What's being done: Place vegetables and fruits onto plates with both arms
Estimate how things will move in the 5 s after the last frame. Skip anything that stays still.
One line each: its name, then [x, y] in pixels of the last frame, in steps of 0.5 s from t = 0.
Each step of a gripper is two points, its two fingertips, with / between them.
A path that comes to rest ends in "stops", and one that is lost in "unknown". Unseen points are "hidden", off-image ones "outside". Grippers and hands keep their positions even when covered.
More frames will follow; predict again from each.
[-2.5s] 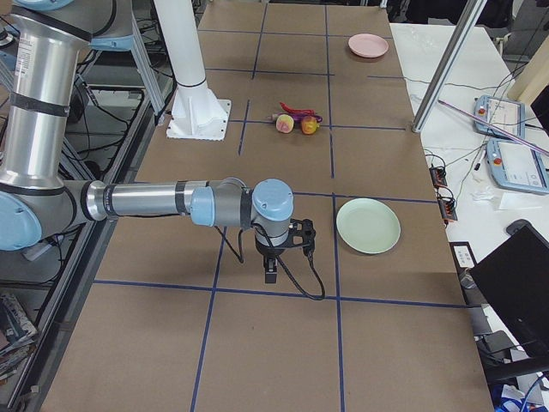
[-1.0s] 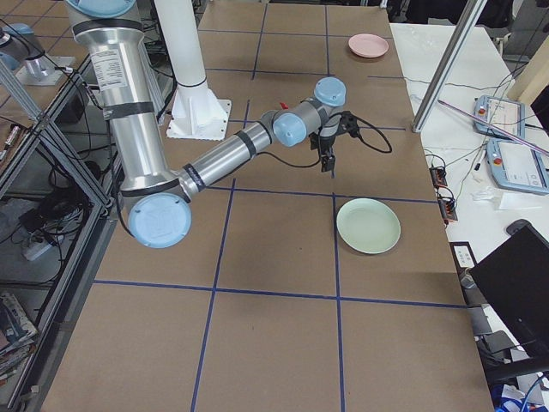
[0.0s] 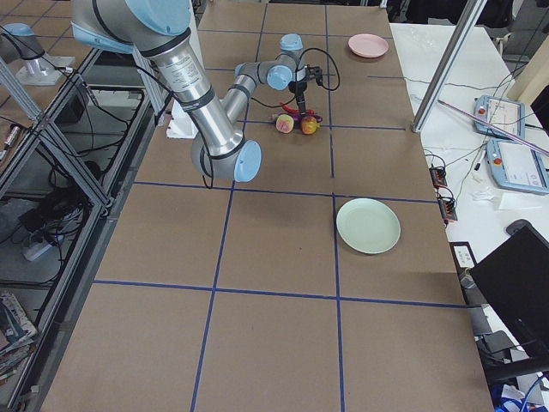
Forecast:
yellow-pink peach: [285, 124] [285, 124] [285, 124] [288, 121] [294, 115] [301, 110] [346, 127] [371, 179] [368, 204] [361, 223] [357, 230]
robot's right gripper: [300, 103]/[303, 116] [293, 111]/[296, 123] [288, 115]/[291, 126] [285, 116]/[288, 126] [283, 114]/[285, 122] [302, 103]/[304, 112] [342, 117]/[348, 127] [369, 170]/[380, 181] [362, 212]/[375, 224] [354, 220]/[366, 233] [360, 221]/[374, 241]

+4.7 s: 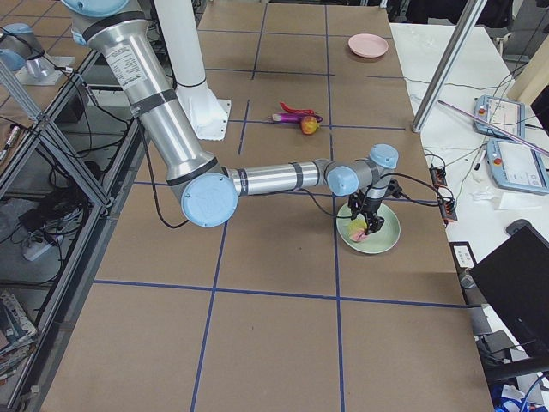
purple eggplant: [297, 118] [297, 118] [297, 118] [297, 118] [297, 118] [297, 118] [297, 118] [297, 118] [307, 98] [323, 73] [351, 48]
robot's left gripper: outside outside outside [317, 12]/[312, 18] [305, 50]/[302, 56] [286, 87]/[285, 96] [286, 109]/[286, 121] [287, 115]/[287, 127] [292, 111]/[292, 116] [314, 72]/[316, 75] [347, 43]/[348, 46]
robot's right gripper: [354, 219]/[368, 235] [363, 228]/[375, 251] [338, 258]/[344, 286] [319, 264]/[322, 294] [310, 265]/[312, 295] [308, 265]/[310, 295] [309, 265]/[310, 295] [309, 265]/[310, 295] [309, 265]/[311, 294] [309, 264]/[311, 294] [309, 260]/[311, 290]

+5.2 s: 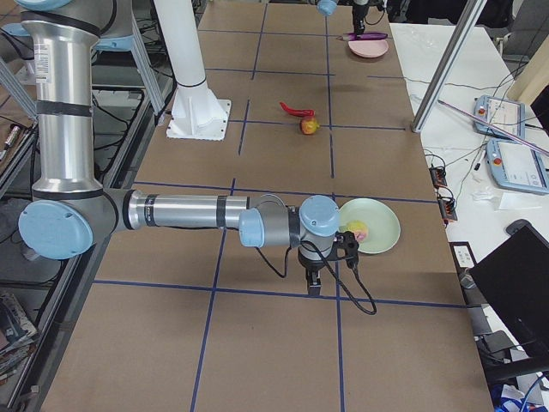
red-yellow pomegranate: [309, 125] [309, 125] [309, 125] [309, 125] [309, 125] [309, 125] [309, 125] [310, 125] [314, 124] [318, 124] [334, 139]
robot's left gripper: [357, 36]/[358, 40] [357, 36]/[358, 39] [355, 38]/[356, 43] [357, 29]/[358, 37] [357, 25]/[357, 32] [356, 25]/[356, 32] [355, 25]/[355, 32] stops
robot's right gripper: [310, 258]/[312, 288] [311, 255]/[314, 284] [313, 248]/[318, 276] [330, 213]/[339, 237] [339, 155]/[345, 175] [323, 122]/[326, 137] [317, 113]/[318, 126] [312, 113]/[314, 125] [308, 119]/[310, 130] [312, 119]/[314, 128] [340, 125]/[344, 135]

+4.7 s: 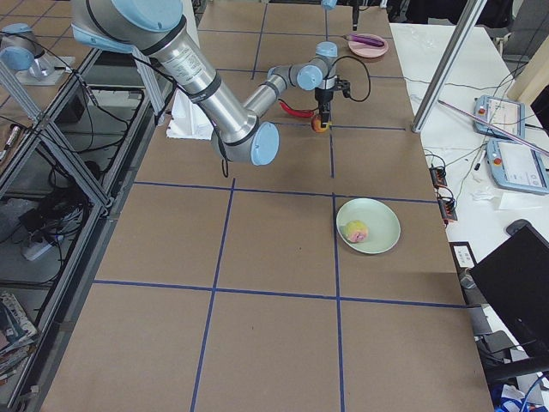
red-yellow pomegranate: [320, 124] [342, 149] [364, 173] [374, 198] [373, 212] stops
robot's left gripper: [353, 25]/[352, 33] [352, 26]/[351, 33] [352, 27]/[351, 34] [352, 27]/[351, 34] [352, 26]/[352, 33] [354, 27]/[351, 34] [345, 51]/[342, 57] [334, 71]/[333, 76] [320, 88]/[319, 97] [301, 103]/[300, 115] [299, 108]/[297, 119]
robot's right gripper: [320, 118]/[322, 128] [351, 135]/[357, 146] [370, 174]/[380, 187] [372, 200]/[382, 214] [374, 202]/[386, 220] [392, 204]/[403, 226] [373, 231]/[383, 257] [314, 255]/[318, 283] [297, 252]/[300, 280] stops

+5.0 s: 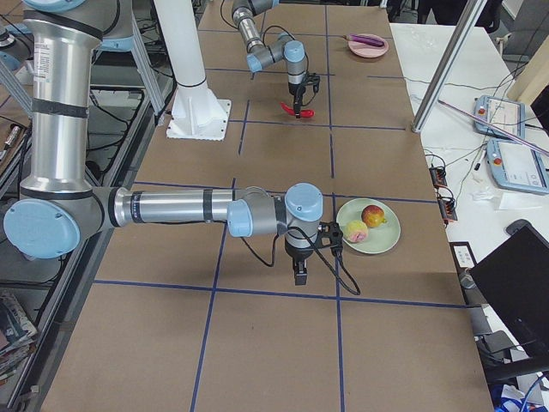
red chili pepper: [297, 112] [304, 107] [312, 100] [337, 71] [362, 42] [365, 41] [365, 44] stops
robot's left gripper: [299, 108]/[297, 119] [299, 111]/[298, 119] [315, 102]/[315, 106] [353, 63]/[354, 67] [365, 42]/[365, 45] [364, 42]/[363, 47] [365, 35]/[363, 46] [358, 17]/[355, 26] outside/[332, 6] outside outside

